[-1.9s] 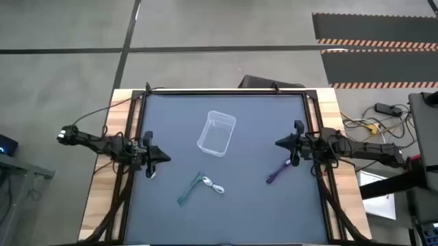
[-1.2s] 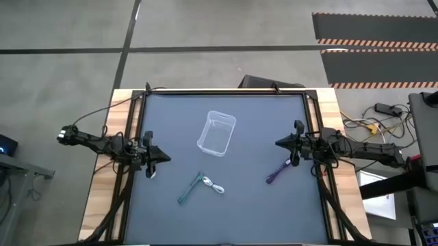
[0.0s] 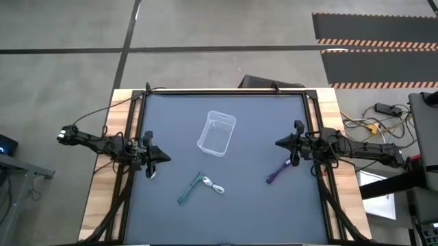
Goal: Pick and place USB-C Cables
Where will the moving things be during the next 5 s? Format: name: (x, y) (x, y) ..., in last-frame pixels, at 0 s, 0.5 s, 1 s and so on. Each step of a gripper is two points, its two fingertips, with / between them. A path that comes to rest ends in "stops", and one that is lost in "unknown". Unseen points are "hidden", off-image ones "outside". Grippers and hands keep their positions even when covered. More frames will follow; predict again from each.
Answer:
robot's left gripper: (170, 160)/(170, 160) (170, 160)/(170, 160) (170, 160)/(170, 160) (170, 160)/(170, 160) (170, 160)/(170, 160) (170, 160)/(170, 160) (170, 158)/(170, 158) (167, 154)/(167, 154) (164, 154)/(164, 154) (159, 148)/(159, 148) (154, 134)/(154, 134)
robot's right gripper: (275, 144)/(275, 144) (275, 144)/(275, 144) (275, 144)/(275, 144) (275, 144)/(275, 144) (275, 144)/(275, 144) (275, 144)/(275, 144) (276, 140)/(276, 140) (276, 139)/(276, 139) (283, 134)/(283, 134) (285, 132)/(285, 132) (285, 127)/(285, 127)

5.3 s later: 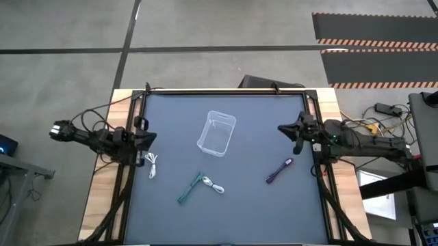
robot's right gripper: (275, 128)/(275, 128) (276, 144)/(276, 144) (272, 156)/(272, 156) (268, 165)/(268, 165) (270, 174)/(270, 174) (270, 176)/(270, 175) (271, 179)/(268, 173) (272, 180)/(269, 174) (271, 180)/(269, 175) (270, 178)/(270, 177) (266, 172)/(266, 172)

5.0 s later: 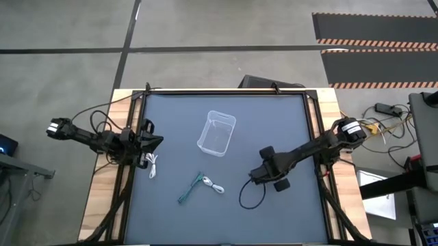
purple coiled cable: hidden (259, 146) (250, 140) (235, 134) (221, 128) (214, 129) (214, 131) (216, 133) hidden hidden hidden
robot's right gripper: (266, 172)/(266, 172) (255, 160)/(255, 160) (245, 148)/(244, 148) (229, 138)/(229, 138) (216, 130)/(216, 130) (210, 130)/(210, 130) (208, 131)/(208, 131) (209, 134)/(209, 134) stops

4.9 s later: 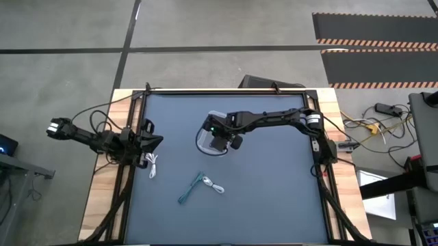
robot's left gripper: (164, 138)/(164, 138) (164, 138)/(164, 138) (164, 138)/(164, 138) (164, 138)/(164, 138) (164, 138)/(164, 138) (164, 138)/(164, 138) (171, 134)/(171, 134) (180, 138)/(180, 138) (187, 138)/(187, 138) (192, 142)/(192, 142) (185, 152)/(185, 152)
robot's right gripper: (211, 135)/(211, 135) (211, 137)/(211, 137) (212, 138)/(211, 138) (212, 138)/(210, 137) (212, 135)/(209, 133) (215, 138)/(215, 136) (224, 161)/(224, 161) (236, 156)/(236, 156) (255, 138)/(255, 137) (269, 130)/(269, 130) (274, 129)/(274, 128)

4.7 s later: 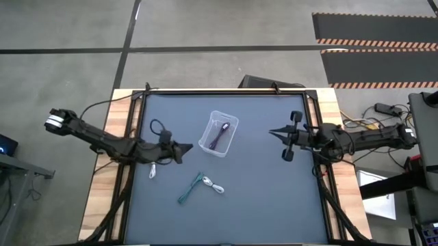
white coiled cable: (152, 165) (152, 165) (152, 165) (152, 165) (152, 166) (151, 166) (151, 166) (151, 165) (155, 164) hidden (179, 143)
robot's left gripper: (193, 146)/(193, 146) (176, 159)/(176, 159) (156, 171)/(156, 171) (157, 168)/(157, 168) (152, 167)/(157, 168) (151, 167)/(156, 168) (152, 167)/(156, 168) (154, 168)/(155, 168) (158, 166)/(158, 166) (172, 157)/(172, 158) (183, 148)/(183, 148)
robot's right gripper: (274, 129)/(274, 129) (274, 129)/(274, 129) (274, 129)/(274, 129) (274, 129)/(274, 129) (273, 130)/(273, 130) (273, 129)/(273, 129) (273, 129)/(273, 129) (272, 129)/(272, 129) (272, 129)/(272, 129) (277, 130)/(277, 130) (285, 128)/(285, 128)

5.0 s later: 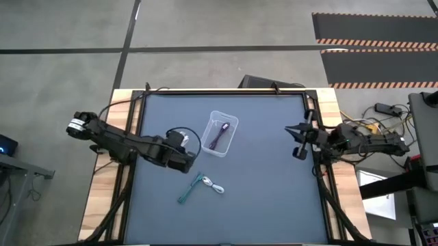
white coiled cable: (179, 143) (199, 131) (214, 121) (221, 119) (222, 124) (221, 127) stops
robot's left gripper: (183, 148)/(183, 148) (205, 138)/(205, 139) (216, 122)/(216, 122) (224, 121)/(224, 122) (223, 122)/(224, 123) (218, 130)/(219, 130) stops

